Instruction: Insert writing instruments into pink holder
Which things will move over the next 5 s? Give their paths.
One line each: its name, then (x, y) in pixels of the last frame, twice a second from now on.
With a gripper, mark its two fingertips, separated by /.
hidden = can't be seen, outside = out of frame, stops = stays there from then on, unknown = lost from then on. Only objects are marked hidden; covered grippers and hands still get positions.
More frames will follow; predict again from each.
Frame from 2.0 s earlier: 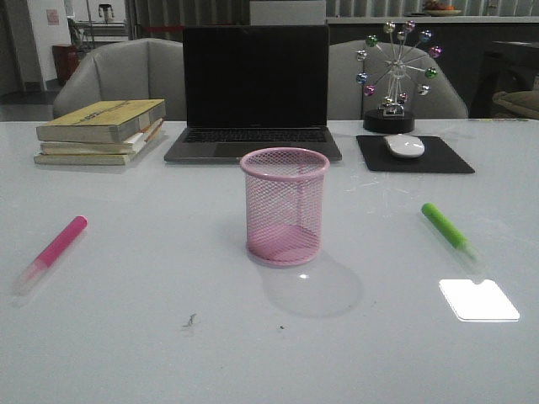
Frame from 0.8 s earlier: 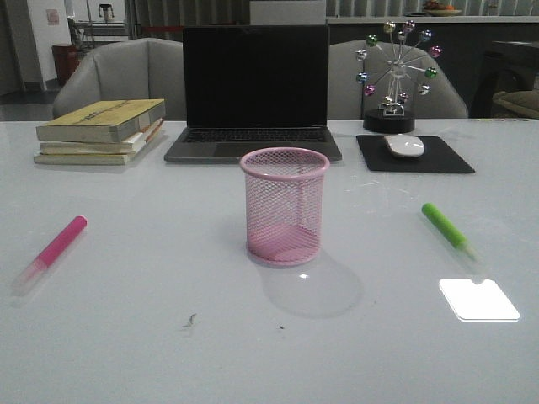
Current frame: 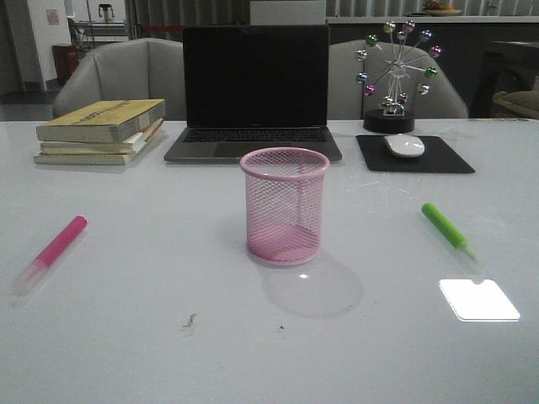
green highlighter pen: (451, 234) (451, 234) (451, 234) (451, 234) (451, 234) (451, 234) (451, 233) (438, 219) (385, 159) (331, 98) (294, 99)
robot's right gripper: outside outside outside outside (487, 148)/(534, 148) (441, 195)/(480, 196) (419, 234)/(456, 234) (425, 232)/(447, 231) (391, 111)/(413, 111) (329, 16)/(352, 17) (270, 81)/(292, 77)

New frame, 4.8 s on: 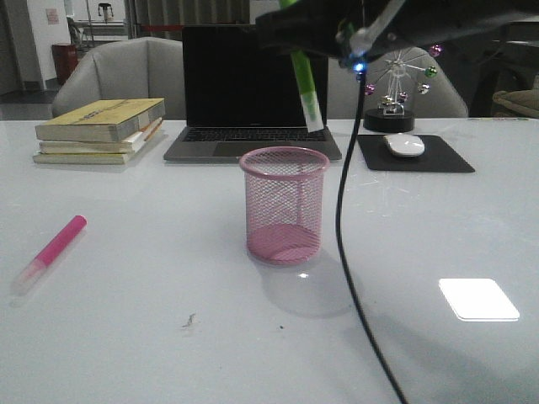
green highlighter pen: (301, 64) (285, 146) (279, 184) (280, 190) stops
pink highlighter pen: (51, 253) (51, 253) (51, 253) (51, 253) (51, 253) (51, 253) (51, 253) (51, 253) (50, 254) (44, 251) (82, 159)
robot's left gripper: outside outside outside outside outside outside (40, 151)/(78, 149) (50, 228)/(86, 228) (58, 240)/(93, 241) (68, 240)/(85, 240) (94, 132)/(110, 132)
robot's right gripper: (285, 49)/(308, 47) (263, 102)/(285, 97) (278, 73)/(318, 71) (459, 22)/(500, 21) outside outside outside outside outside stops

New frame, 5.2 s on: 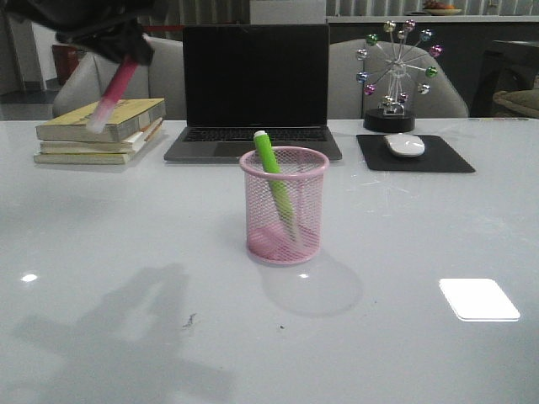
pink highlighter pen: (115, 88) (262, 48) (272, 94) (278, 142) (284, 190) stops
robot's left gripper: (137, 58)/(153, 58) outside (322, 71)/(340, 70) (307, 87)/(349, 86) outside outside outside outside stops

